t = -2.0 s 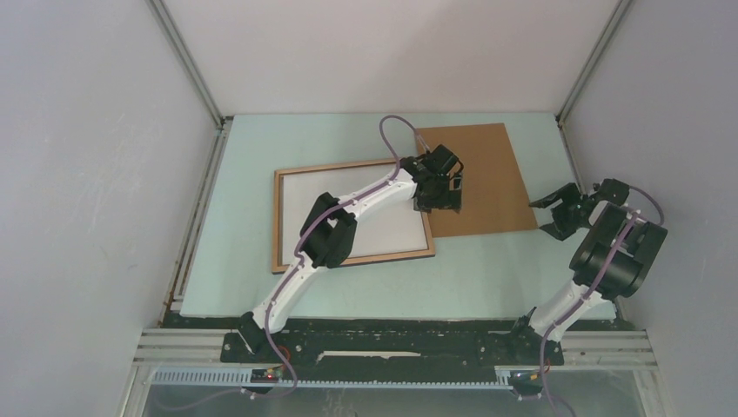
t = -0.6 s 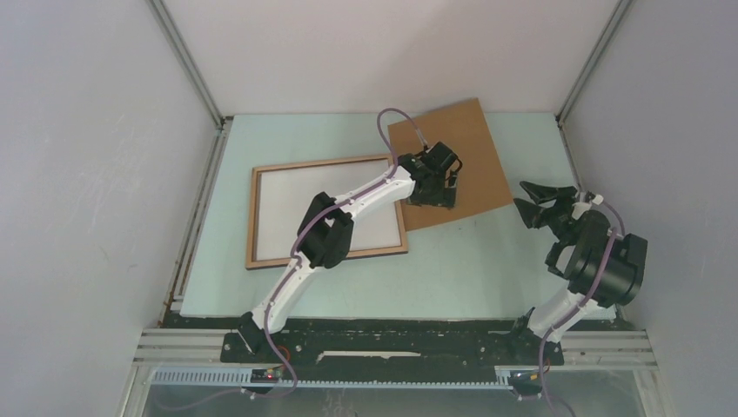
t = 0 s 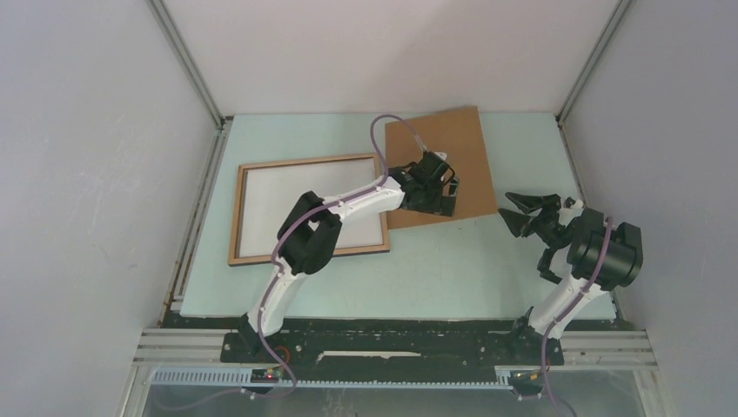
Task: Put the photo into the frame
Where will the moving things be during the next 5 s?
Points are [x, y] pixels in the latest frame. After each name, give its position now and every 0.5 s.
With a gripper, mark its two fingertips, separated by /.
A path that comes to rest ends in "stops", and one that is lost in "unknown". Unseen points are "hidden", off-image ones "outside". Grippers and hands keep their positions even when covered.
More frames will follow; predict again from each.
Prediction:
brown backing board: [437, 168] [437, 173] [437, 174] [437, 174] [436, 174] [435, 174] [431, 169] [429, 164] [426, 157] [423, 154] [429, 153]
robot's left gripper: [423, 210]/[452, 214] [417, 219]/[446, 225] [410, 208]/[439, 208] [409, 213]/[436, 207] [410, 213]/[437, 206] [410, 213]/[437, 206] [411, 212]/[438, 204] [411, 208]/[438, 201] [410, 206]/[436, 199] [409, 208]/[433, 201] [393, 209]/[416, 201]
robot's right gripper: [507, 192]/[500, 206] [509, 214]/[506, 231] [499, 212]/[508, 230] [488, 211]/[497, 228] [493, 205]/[499, 223] [491, 202]/[494, 219] [494, 196]/[491, 210] [487, 188]/[485, 196] [465, 179]/[470, 188] [453, 181]/[458, 184] [464, 175]/[464, 175]

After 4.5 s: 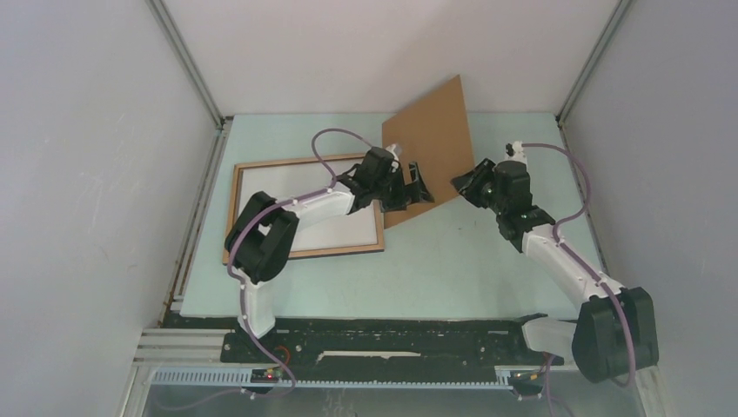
wooden picture frame: [303, 206] [303, 206] [303, 206] [317, 214] [331, 222] [343, 228] [343, 228] [339, 230] [317, 242] stops
brown backing board: [423, 154] [429, 153] [438, 162] [450, 166] [463, 169] [469, 172] [455, 169] [427, 173] [385, 181] [383, 187] [390, 195]
robot's left gripper: [409, 207]/[433, 200] [394, 209]/[417, 201] [364, 232]/[389, 220] [380, 229]/[406, 219] [408, 249]/[436, 243] [420, 244]/[447, 245] [385, 199]/[402, 188] [386, 209]/[388, 174] [392, 218]/[400, 182] [396, 218]/[402, 199] [384, 203]/[385, 201]
robot's right gripper: [453, 181]/[458, 185] [463, 175]/[463, 175] [478, 187]/[478, 187] [487, 190]/[487, 190] [498, 198]/[498, 198] [502, 200]/[502, 200] [488, 190]/[488, 190] [463, 196]/[463, 196] [437, 224]/[437, 224] [433, 231]/[433, 231] [427, 236]/[431, 231]

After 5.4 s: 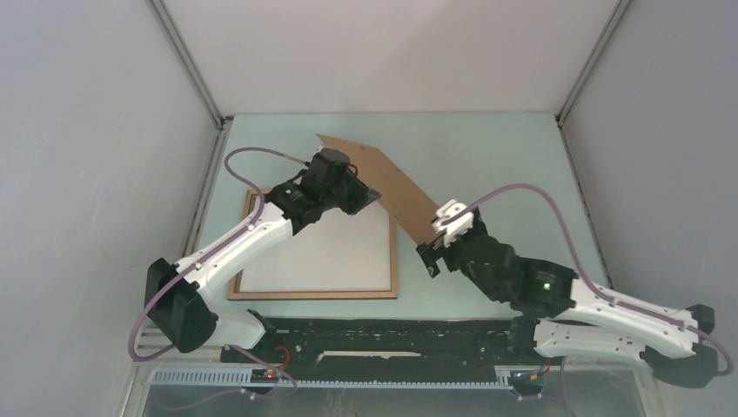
brown backing board: [389, 189] [393, 184] [397, 188] [399, 189] [399, 189] [399, 190] [404, 188] [374, 205] [364, 216] [360, 220] [359, 221]
robot's left gripper: [378, 194]/[378, 194] [373, 183]/[373, 183] [372, 189]/[372, 189] [374, 188]/[374, 188] [376, 189]/[376, 189] [373, 202]/[373, 202] [346, 228]/[362, 217] [265, 246]/[290, 225] [223, 248]/[243, 225] [235, 241]/[250, 227] [244, 237]/[252, 229]
robot's right gripper: [420, 245]/[450, 221] [451, 213]/[479, 215] [450, 225]/[453, 248] [450, 228]/[448, 251] [445, 229]/[442, 245] [450, 221]/[450, 221] [457, 196]/[457, 196] [431, 197]/[431, 197] [422, 202]/[422, 202] stops

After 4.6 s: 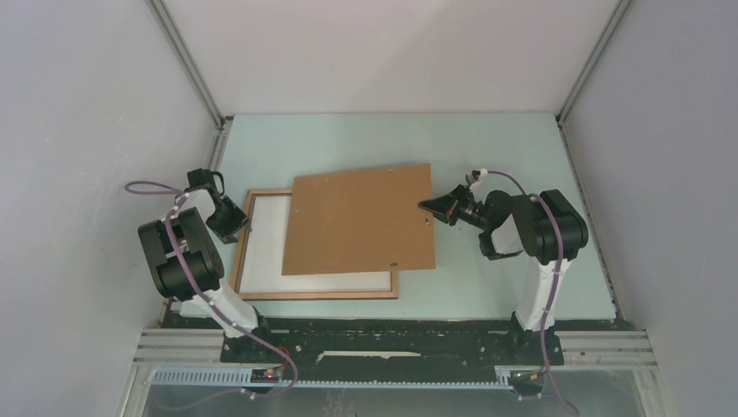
wooden picture frame: [317, 242] [323, 238] [338, 234] [347, 232] [347, 231] [347, 229] [348, 226] [350, 226] [352, 226] [359, 226] [382, 226]
brown backing board: [360, 220] [359, 221] [353, 223] [349, 223] [349, 223] [348, 223] [348, 223] [349, 224] [352, 226] [359, 226] [382, 226]
robot's left gripper: [240, 239]/[250, 230] [247, 235]/[254, 229] [260, 230]/[266, 224] [270, 228]/[278, 221] [269, 228]/[279, 218] [271, 228]/[281, 218] [271, 227]/[282, 215] [275, 224]/[288, 210] [275, 220]/[289, 205] [280, 224]/[295, 209] [298, 226]/[317, 215]
robot's right gripper: [419, 203]/[419, 203] [419, 202]/[419, 202] [421, 199]/[421, 199] [411, 202]/[411, 202] [407, 200]/[407, 200] [405, 202]/[405, 202] [403, 204]/[405, 206] [400, 199]/[416, 205] [411, 206]/[432, 210] [381, 210]/[401, 210] [388, 209]/[405, 211]

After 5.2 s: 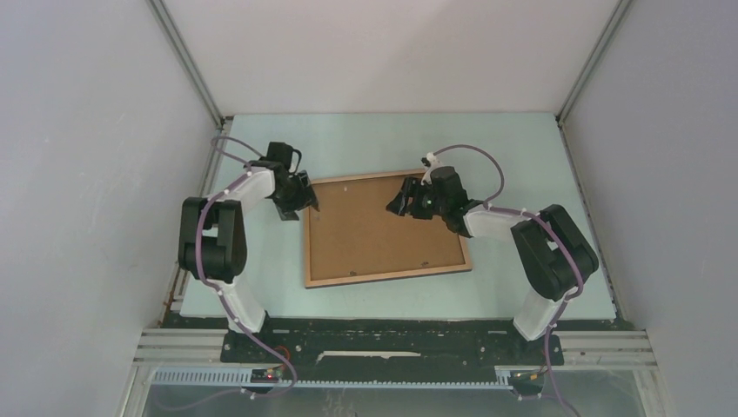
robot's left gripper: [299, 219]/[318, 210] [306, 225]/[320, 219] [305, 225]/[317, 220] [304, 220]/[305, 220] [302, 220]/[305, 219] [295, 214]/[309, 208] [294, 218]/[315, 208] [292, 231]/[315, 220] [299, 250]/[317, 241] [308, 249]/[313, 246] [320, 252]/[324, 248]
robot's right gripper: [388, 207]/[404, 209] [389, 205]/[404, 207] [388, 205]/[403, 207] [388, 205]/[403, 207] [401, 200]/[417, 202] [401, 202]/[417, 205] [394, 201]/[409, 203] [394, 205]/[410, 207] [401, 204]/[417, 206] [403, 204]/[419, 206] [427, 209]/[441, 215]

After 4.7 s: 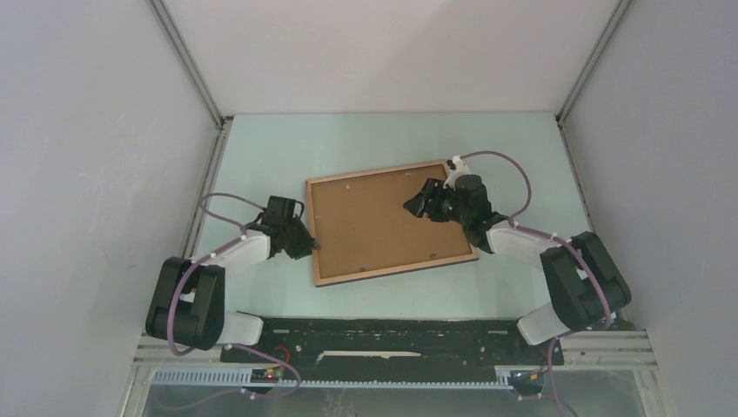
wooden picture frame: [387, 220] [394, 220] [399, 220] [405, 221] [404, 217] [402, 213] [398, 212] [395, 214] [390, 220] [386, 225] [386, 225]
brown backing board: [387, 220] [394, 220] [399, 220] [405, 221] [404, 217] [402, 213] [398, 212] [395, 214] [390, 220] [386, 225] [386, 225]
robot's left gripper: [314, 250]/[318, 247] [325, 256]/[333, 249] [338, 261]/[351, 250] [336, 264]/[356, 253] [326, 254]/[350, 245] [322, 255]/[346, 245] [301, 193]/[319, 172] [326, 196]/[344, 178] [318, 231]/[340, 215] [318, 234]/[338, 223] [321, 236]/[340, 226]
robot's right gripper: [406, 204]/[422, 206] [438, 230]/[454, 236] [459, 252]/[470, 266] [469, 245]/[479, 259] [471, 242]/[476, 247] [479, 228]/[484, 230] [464, 213]/[477, 218] [459, 205]/[474, 214] [451, 196]/[463, 204] stops

